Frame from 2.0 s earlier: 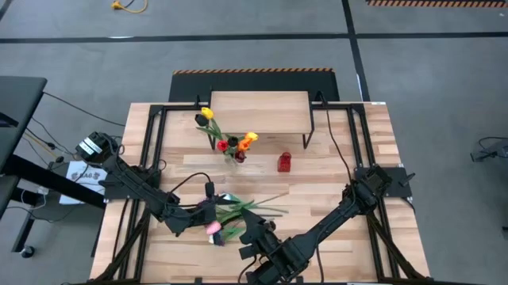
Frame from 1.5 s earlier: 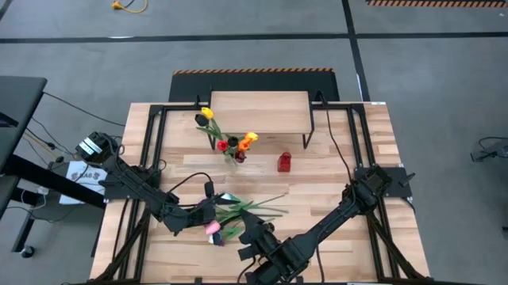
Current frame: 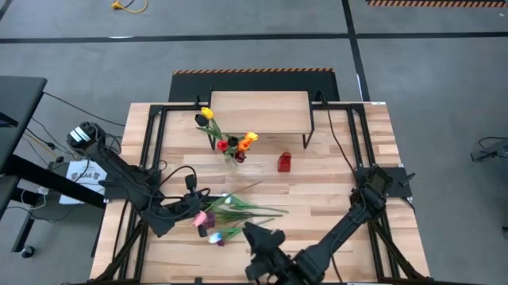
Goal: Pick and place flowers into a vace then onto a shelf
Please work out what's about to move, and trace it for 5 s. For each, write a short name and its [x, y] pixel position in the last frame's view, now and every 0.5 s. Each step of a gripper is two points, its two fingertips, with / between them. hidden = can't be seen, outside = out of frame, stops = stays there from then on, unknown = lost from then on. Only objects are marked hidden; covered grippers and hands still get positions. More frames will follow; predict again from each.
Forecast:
pink tulip: [225, 206] [214, 214] [217, 224] [224, 226] [227, 224] [234, 221] [261, 211] [279, 220] [287, 234] [301, 180] [308, 144]
robot's left gripper: [225, 199]/[225, 199] [220, 206]/[220, 206] [215, 223]/[215, 223] [219, 224]/[219, 224] [218, 224]/[218, 225] [215, 222]/[214, 228] [197, 211]/[197, 218] [193, 212]/[193, 219] [192, 208]/[192, 215] [190, 201]/[192, 208] [191, 198]/[192, 205]
robot's right gripper: [244, 227]/[246, 221] [231, 252]/[232, 241] [229, 237]/[231, 227] [221, 230]/[223, 219] [220, 223]/[220, 222] [228, 219]/[228, 219] [254, 199]/[254, 199] [266, 210]/[266, 210] [253, 215]/[253, 215] [292, 161]/[292, 161] [302, 142]/[302, 142]

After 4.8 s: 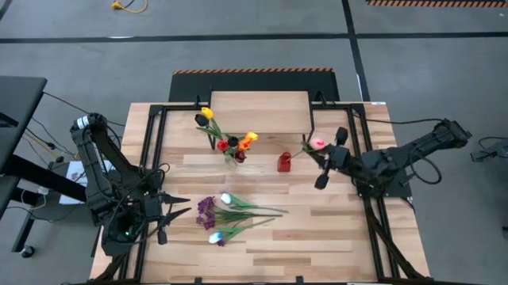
pink tulip: [310, 148] [305, 139] [299, 136] [294, 131] [296, 136] [306, 131] stops
robot's right gripper: [303, 147]/[303, 147] [299, 139]/[299, 139] [294, 136]/[295, 136] [291, 134]/[292, 133] [291, 145]/[296, 135] [298, 152]/[305, 138] [302, 168]/[307, 153] [296, 204]/[298, 188] [267, 223]/[269, 206] [253, 237]/[252, 221] [253, 235]/[252, 220]

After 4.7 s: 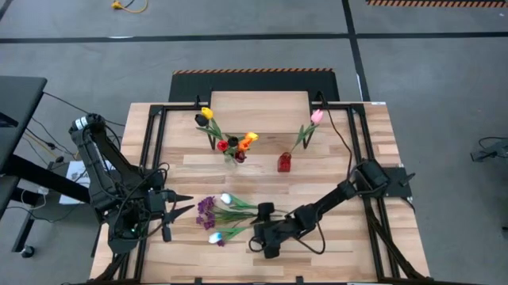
white and blue tulip: [237, 231] [237, 228] [237, 226] [242, 240] [233, 241] [234, 226] [236, 212] [234, 207] [233, 208] [231, 207] [226, 203]
robot's left gripper: [193, 198]/[195, 204] [194, 199]/[195, 206] [194, 199]/[195, 206] [194, 199]/[195, 206] [197, 203]/[198, 209] [197, 196]/[199, 203] [196, 194]/[199, 200] [216, 227]/[215, 230] [221, 207]/[221, 207] [216, 199]/[216, 200] [223, 193]/[220, 204]
robot's right gripper: [253, 238]/[251, 223] [254, 232]/[253, 220] [254, 222]/[254, 221] [256, 234]/[256, 234] [250, 233]/[250, 233] [236, 222]/[236, 222] [241, 214]/[241, 214] [236, 205]/[236, 205] [238, 208]/[238, 208] [236, 207]/[236, 207] [233, 203]/[233, 203]

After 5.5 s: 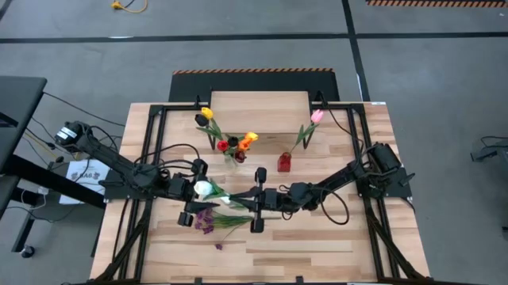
white and blue tulip: [222, 196] [223, 199] [224, 202] [225, 204] [225, 206] [225, 205] [225, 203] [225, 202] [225, 203] [226, 207] [238, 209]
robot's left gripper: [223, 191]/[220, 204] [224, 194]/[224, 195] [227, 199]/[227, 199] [225, 205]/[225, 206] [225, 206]/[225, 206] [225, 204]/[225, 205] [225, 203]/[225, 204] [226, 203]/[225, 203] [226, 203]/[225, 204] [227, 195]/[225, 205] [217, 203]/[212, 216]
robot's right gripper: [230, 196]/[230, 196] [229, 198]/[230, 195] [229, 203]/[230, 194] [223, 203]/[225, 190] [223, 207]/[224, 194] [224, 210]/[224, 198] [222, 213]/[222, 201] [220, 205]/[221, 195] [220, 202]/[220, 201] [221, 202]/[221, 202] [228, 211]/[228, 211]

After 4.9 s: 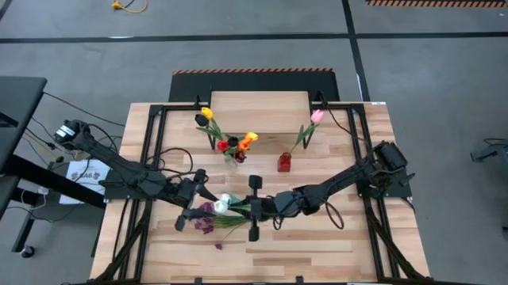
white and blue tulip: [229, 208] [274, 213] [298, 174] [295, 154] [294, 147] [292, 146] [284, 157] stops
robot's left gripper: [222, 203]/[217, 215] [208, 200]/[203, 213] stops
robot's right gripper: [226, 207]/[226, 207] [259, 220]/[259, 220] [298, 173]/[298, 173] [293, 148]/[293, 148] [292, 143]/[292, 143] [291, 142]/[291, 141] [286, 157]/[291, 147] [288, 175]/[292, 163] [291, 204]/[293, 192] [285, 212]/[287, 201] [281, 214]/[283, 204]

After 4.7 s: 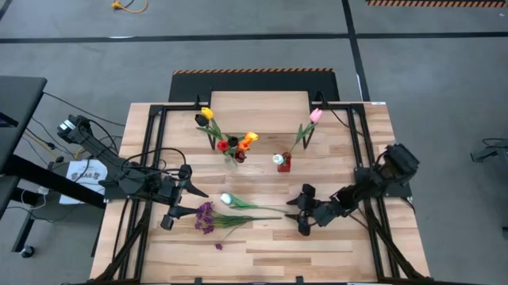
white and teal tulip: [250, 204] [250, 202] [250, 200] [248, 206] [241, 225] [235, 243] [214, 249] [191, 210] [187, 200] [187, 198] [187, 196]
robot's left gripper: [208, 197]/[204, 211] [208, 197]/[204, 210] [209, 196]/[205, 210] [209, 196]/[205, 210] [209, 197]/[205, 210] [209, 195]/[205, 209] [209, 190]/[206, 204] [205, 189]/[201, 204] [194, 186]/[190, 202] [198, 188]/[194, 205] [200, 188]/[197, 204]
robot's right gripper: [285, 214]/[287, 203] [281, 213]/[282, 204] [282, 206]/[283, 205] [280, 211]/[280, 211] [277, 211]/[277, 211] [275, 230]/[275, 230] [258, 230]/[258, 230] [242, 202]/[242, 202] [237, 191]/[237, 191] stops

